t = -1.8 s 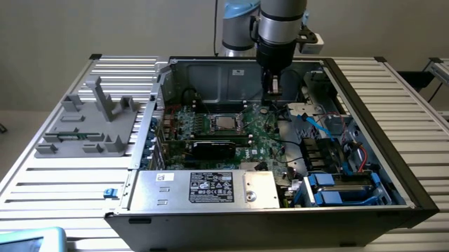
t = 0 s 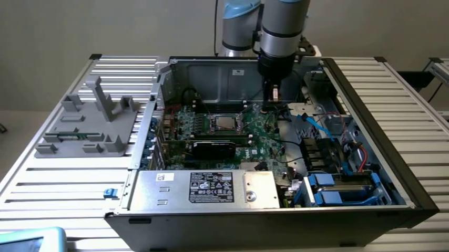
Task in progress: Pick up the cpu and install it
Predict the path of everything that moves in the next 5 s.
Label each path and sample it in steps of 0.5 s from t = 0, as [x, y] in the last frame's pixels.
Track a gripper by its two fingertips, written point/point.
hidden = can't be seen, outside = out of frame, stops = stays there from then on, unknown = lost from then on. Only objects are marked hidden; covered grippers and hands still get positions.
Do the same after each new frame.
metal CPU socket lever: [241, 113] [241, 113] [240, 112] [239, 111] [234, 112] [229, 114] [225, 115] stops
gripper: [266, 110]/[266, 110] [262, 109]/[262, 108] [256, 107]/[256, 107] [249, 106]/[249, 105] [245, 106]/[245, 105] [242, 106]/[242, 105] [242, 106]/[242, 105] [238, 106]/[238, 105] [232, 106]/[232, 106] [227, 107]/[227, 106] [222, 109]/[222, 109]

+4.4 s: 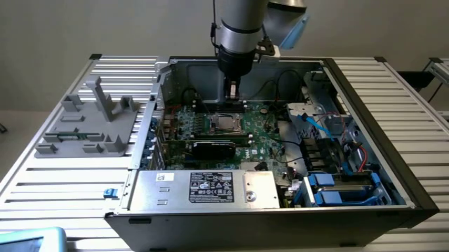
gripper: [227, 106]/[227, 106] [224, 109]/[224, 108] [219, 111]/[219, 111] [217, 114]/[217, 113] [216, 116]/[216, 116] [214, 118]/[214, 118] [214, 121]/[214, 120] stops

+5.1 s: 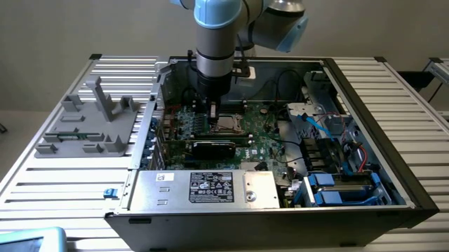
gripper: [212, 123]/[212, 122] [211, 123]/[211, 122] [210, 120]/[210, 120] [207, 117]/[207, 116] [203, 112]/[203, 112] [199, 106]/[199, 106] [198, 99]/[199, 98] [198, 93]/[198, 93] stops

